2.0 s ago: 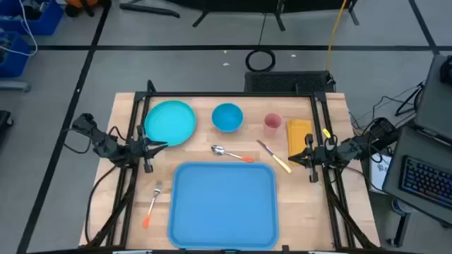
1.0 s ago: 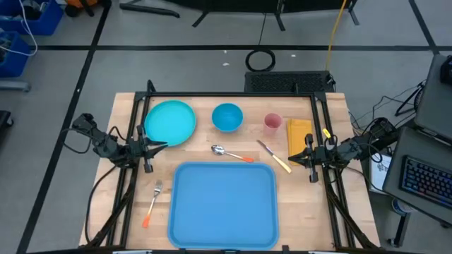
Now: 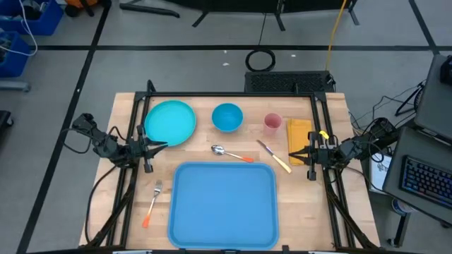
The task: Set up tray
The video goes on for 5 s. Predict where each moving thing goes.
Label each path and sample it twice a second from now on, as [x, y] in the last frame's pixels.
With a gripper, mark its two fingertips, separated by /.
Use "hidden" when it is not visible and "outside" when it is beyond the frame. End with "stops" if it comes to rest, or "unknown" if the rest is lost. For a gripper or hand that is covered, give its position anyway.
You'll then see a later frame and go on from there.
robot's left gripper: [168, 143]/[168, 146] [168, 143]/[168, 146] [165, 136]/[166, 138] [166, 140]/[167, 142] [165, 151]/[164, 153] [164, 136]/[164, 138] [175, 137]/[176, 139] [180, 133]/[182, 135] [182, 136]/[184, 138] [180, 136]/[188, 144] [178, 135]/[186, 143]
robot's right gripper: [289, 155]/[289, 155] [291, 151]/[291, 151] [291, 150]/[291, 150] [281, 153]/[281, 153] [260, 162]/[260, 162] [255, 154]/[255, 154] stops

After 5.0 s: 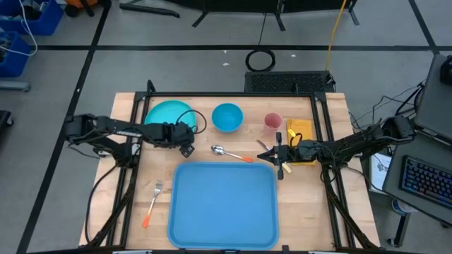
teal plate: [170, 123] [170, 123] [169, 122] [170, 124] [180, 124] [198, 138] [209, 159] [219, 180] [221, 192] [223, 199] [225, 201]
robot's left gripper: [178, 135]/[186, 143] [182, 139]/[186, 144] [183, 139]/[183, 139] [186, 140]/[186, 140] [194, 142]/[194, 143] [204, 167]/[204, 168] [211, 194]/[211, 194] [215, 207]/[215, 207] [215, 219]/[215, 219] [217, 226]/[217, 226] [218, 230]/[218, 231]

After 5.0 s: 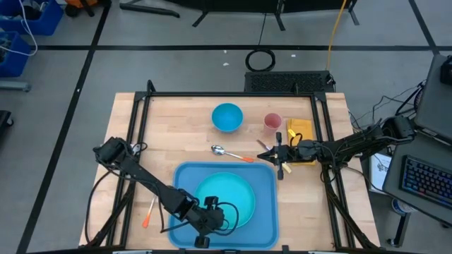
robot's left gripper: [218, 230]/[218, 231] [218, 231]/[218, 232] [218, 231]/[218, 233] [218, 231]/[218, 235] [219, 230]/[218, 234] [220, 202]/[220, 203] [221, 202]/[221, 202] [203, 183]/[203, 184] [194, 149]/[194, 150] [195, 147]/[195, 149] [196, 141]/[196, 144]

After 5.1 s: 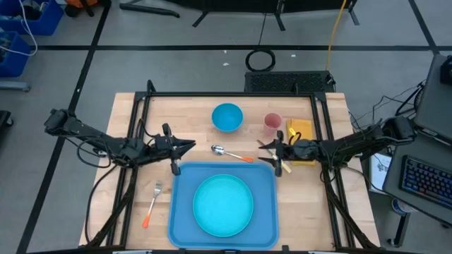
robot's right gripper: [258, 156]/[259, 147] [253, 151]/[253, 142] [238, 147]/[237, 139] [238, 136]/[238, 128] [237, 135]/[237, 127] [235, 132]/[235, 124] [235, 132]/[235, 126] [235, 135]/[235, 128] [235, 131]/[235, 127] [235, 131]/[235, 130] [233, 135]/[233, 134]

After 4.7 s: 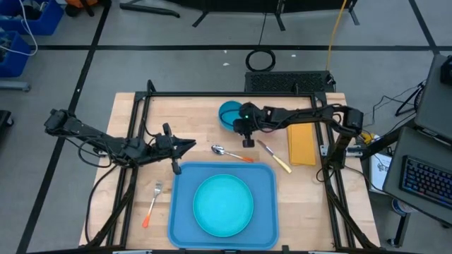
blue bowl: [233, 116] [230, 124] [230, 146] [230, 172] [230, 190] [229, 196] [228, 199] [228, 200] [227, 200] [224, 203] [222, 203]
robot's right gripper: [234, 131]/[234, 131] [233, 139]/[233, 139] [234, 163]/[234, 163] [240, 188]/[240, 188] [246, 209]/[246, 209] [244, 212]/[244, 212] [243, 211]/[243, 211] [242, 213]/[242, 213] [242, 213]/[242, 213] [241, 214]/[239, 212] [240, 209]/[238, 206]

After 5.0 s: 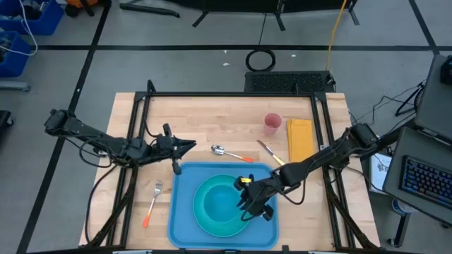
pink cup: [273, 124] [273, 124] [273, 124] hidden hidden hidden hidden hidden hidden hidden [268, 160]
robot's right gripper: [240, 209]/[238, 206] [241, 194]/[239, 191] [241, 163]/[240, 160] [251, 134]/[252, 130] [264, 130]/[267, 121] [269, 130]/[272, 121] [268, 131]/[271, 124] [270, 128]/[270, 128] [269, 130]/[269, 129] [268, 143]/[268, 143] [268, 164]/[268, 164]

